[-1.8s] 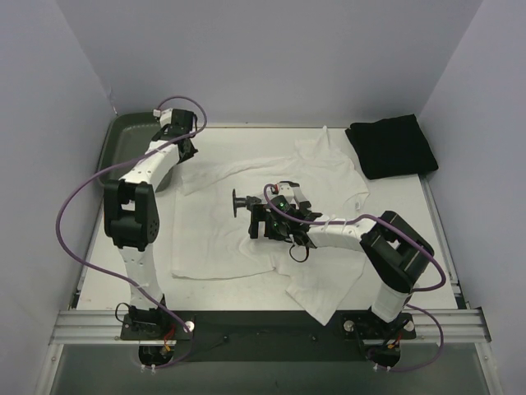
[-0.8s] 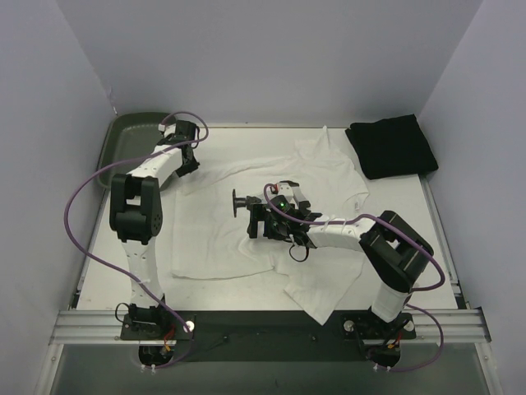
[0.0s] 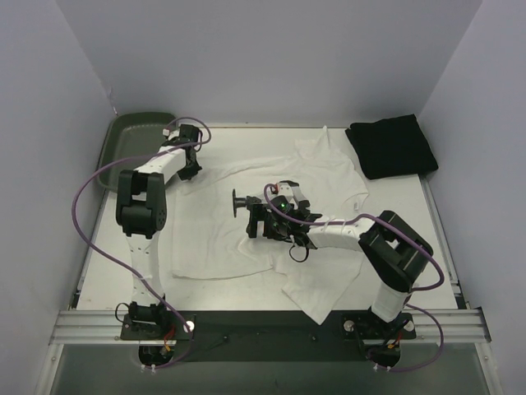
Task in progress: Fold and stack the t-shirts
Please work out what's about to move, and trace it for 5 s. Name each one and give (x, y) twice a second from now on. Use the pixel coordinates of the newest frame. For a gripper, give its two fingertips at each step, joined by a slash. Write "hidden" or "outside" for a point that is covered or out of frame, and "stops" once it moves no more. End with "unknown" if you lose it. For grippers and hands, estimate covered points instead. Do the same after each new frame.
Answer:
robot's left gripper: (189, 178)/(189, 178) (187, 170)/(187, 170) (182, 163)/(182, 163) (183, 167)/(183, 167) (187, 171)/(187, 171) (187, 162)/(187, 162) (178, 163)/(187, 158) (176, 143)/(196, 133) (182, 228)/(202, 220) (184, 256)/(205, 249) (184, 275)/(201, 266)
robot's right gripper: (248, 230)/(273, 229) (255, 241)/(280, 240) (256, 243)/(282, 242) (255, 244)/(281, 242) (254, 245)/(281, 243) (255, 245)/(281, 243) (255, 245)/(282, 242) (293, 194)/(326, 195) (332, 250)/(364, 257) (318, 281)/(349, 287) (300, 297)/(331, 297)

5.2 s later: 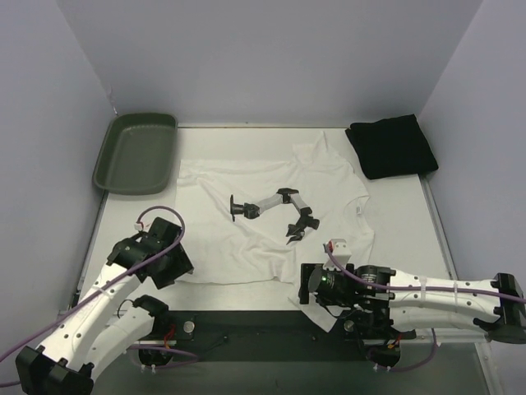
robot's left gripper: (174, 281)/(191, 271) (168, 291)/(184, 279) (167, 283)/(178, 271) (171, 281)/(177, 274) (176, 277)/(176, 277) (179, 259)/(179, 259) (183, 251)/(183, 251) (185, 253)/(185, 253) (184, 252)/(184, 252) (184, 252)/(184, 252) (179, 232)/(179, 232)
robot's right gripper: (300, 294)/(330, 294) (297, 291)/(326, 289) (301, 294)/(329, 290) (301, 294)/(329, 290) (302, 294)/(330, 291) (304, 306)/(333, 305) (309, 318)/(338, 319) (310, 324)/(339, 324) (316, 325)/(329, 325) (324, 321)/(326, 321) (330, 288)/(332, 288)

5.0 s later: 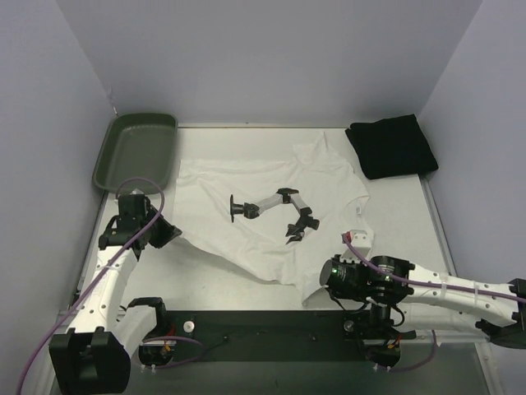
white printed t-shirt: (278, 216) (276, 210) (275, 206) (274, 203) (273, 201) stops
robot's left gripper: (179, 232)/(179, 232) (174, 231)/(174, 231) (172, 229)/(172, 229) (172, 225)/(172, 225) (171, 224)/(171, 224) (171, 217)/(171, 217) (172, 217)/(172, 217) (171, 212)/(171, 212) (171, 216)/(174, 211) (171, 216)/(174, 211) (176, 213)/(179, 209)
robot's right gripper: (331, 286)/(334, 286) (360, 268)/(363, 269) (359, 251)/(361, 252) (342, 221)/(344, 221) (331, 201)/(333, 201) (327, 196)/(330, 197) (322, 183)/(324, 184) (321, 177)/(323, 178) (318, 179)/(320, 179) (306, 171)/(332, 179) (290, 185)/(318, 191)

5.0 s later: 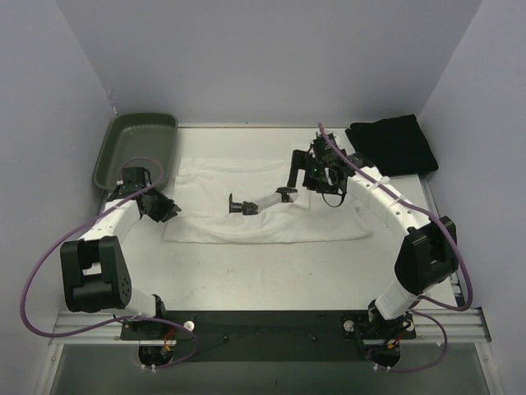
robot's left gripper: (176, 213)/(179, 209) (178, 213)/(180, 209) (177, 213)/(180, 209) (176, 212)/(179, 209) (176, 212)/(179, 208) (188, 206)/(188, 206) (224, 201)/(229, 198) (223, 201)/(241, 192) (230, 199)/(250, 190) (238, 204)/(250, 199) (229, 210)/(241, 208)
robot's right gripper: (290, 185)/(318, 191) (284, 204)/(311, 210) (282, 205)/(309, 212) (280, 204)/(306, 211) (268, 178)/(293, 186) (261, 187)/(288, 191) (271, 239)/(298, 240) (283, 232)/(285, 232) (278, 235)/(280, 235) (275, 235)/(277, 235) (274, 238)/(276, 238)

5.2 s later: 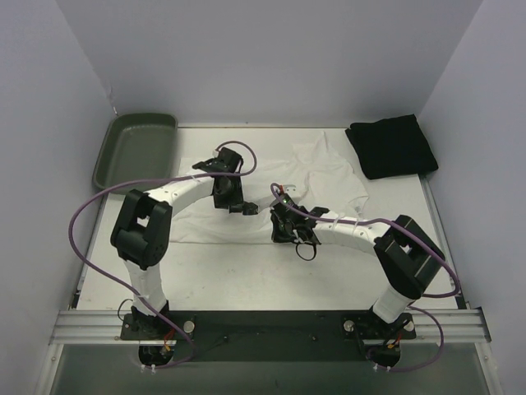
robot's left gripper: (228, 208)/(240, 206) (230, 213)/(237, 213) (228, 215)/(233, 215) (212, 208)/(223, 206) (226, 208)/(237, 207) (230, 212)/(238, 211) (230, 216)/(235, 215) (230, 221)/(230, 221) (229, 208)/(229, 208) (216, 211)/(238, 208) (208, 188)/(233, 183)

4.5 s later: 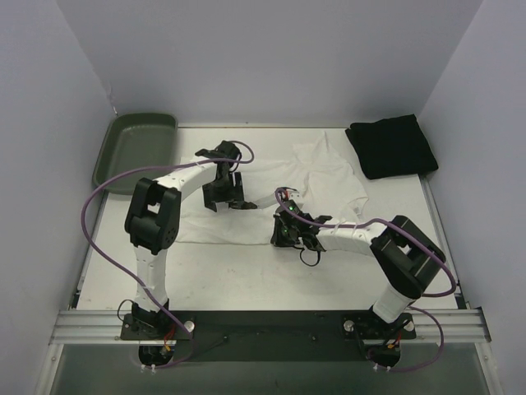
robot's left gripper: (216, 211)/(238, 208) (208, 188)/(233, 183) (202, 183)/(228, 177) (200, 187)/(226, 181) (199, 191)/(225, 184) (199, 189)/(225, 183) (198, 192)/(224, 185) (195, 192)/(221, 185) (187, 206)/(213, 197) (230, 182)/(252, 174) (293, 189)/(311, 182)
robot's right gripper: (272, 242)/(274, 242) (278, 245)/(280, 245) (281, 234)/(282, 233) (284, 232)/(286, 231) (283, 230)/(289, 229) (277, 230)/(299, 227) (273, 229)/(303, 224) (272, 229)/(303, 223) (256, 187)/(289, 182) (321, 155)/(353, 165) (386, 166)/(409, 187)

